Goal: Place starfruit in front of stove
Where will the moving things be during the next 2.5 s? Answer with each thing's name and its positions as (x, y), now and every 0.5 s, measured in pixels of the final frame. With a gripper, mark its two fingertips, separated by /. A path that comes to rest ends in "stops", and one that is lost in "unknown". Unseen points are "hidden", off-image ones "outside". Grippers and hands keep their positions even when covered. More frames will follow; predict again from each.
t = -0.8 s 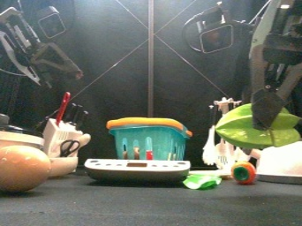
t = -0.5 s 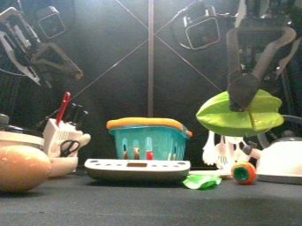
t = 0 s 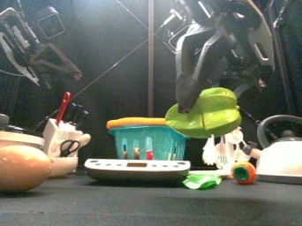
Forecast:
green starfruit: (204, 113) (202, 120) (198, 124) (197, 136) (197, 154) (197, 171)
right gripper: (183, 112)/(219, 113) (174, 124)/(218, 122) (165, 132)/(216, 129) (163, 145)/(215, 142) (160, 154)/(218, 153) (154, 152)/(223, 157)

